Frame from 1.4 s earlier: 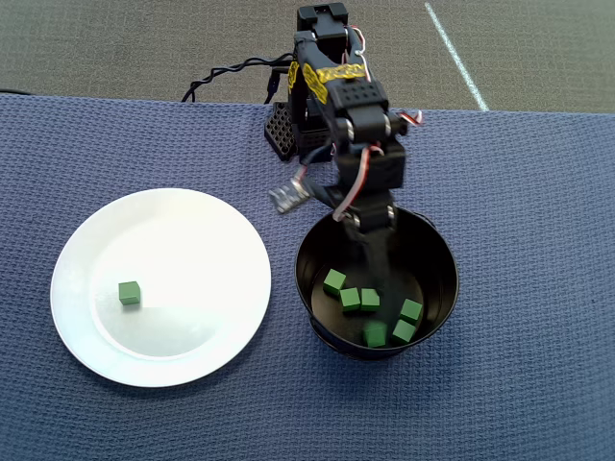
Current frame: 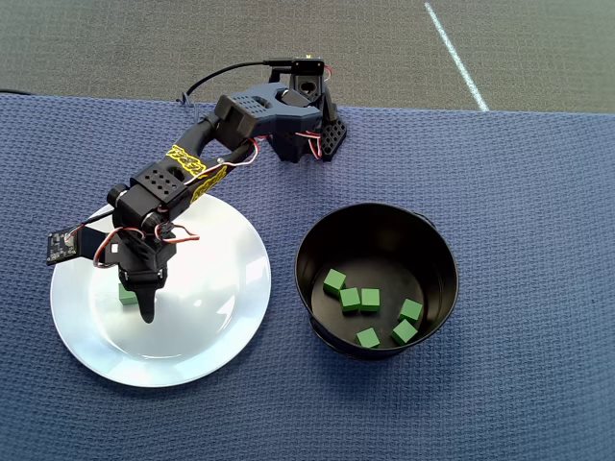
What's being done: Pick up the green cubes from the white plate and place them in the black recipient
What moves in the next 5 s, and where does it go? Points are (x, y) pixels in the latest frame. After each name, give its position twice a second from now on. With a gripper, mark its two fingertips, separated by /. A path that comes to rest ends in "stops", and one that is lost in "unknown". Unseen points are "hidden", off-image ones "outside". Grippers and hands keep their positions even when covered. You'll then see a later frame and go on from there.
green cube: (129, 293) (129, 293) (129, 293) (129, 292) (121, 285) (154, 258) (244, 232) (312, 233) (329, 243) (333, 254) (336, 266)
green cube: (333, 282) (333, 282) (333, 282) (333, 282) (333, 282) (333, 282) (333, 282) (333, 282) (333, 289) (333, 297) (333, 305)
green cube: (350, 300) (350, 300) (350, 300) (350, 300) (350, 300) (350, 300) (350, 300) (350, 300) (350, 304) (351, 309) (352, 314)
gripper: (148, 282)/(148, 310) (136, 281)/(139, 308) (134, 279)/(139, 305) (129, 283)/(132, 304) (128, 284)/(128, 287) (123, 249)/(122, 252) (296, 222)/(297, 224) (326, 229)/(327, 231) (338, 245)/(341, 249) (323, 213)/(324, 215) (293, 183)/(293, 183)

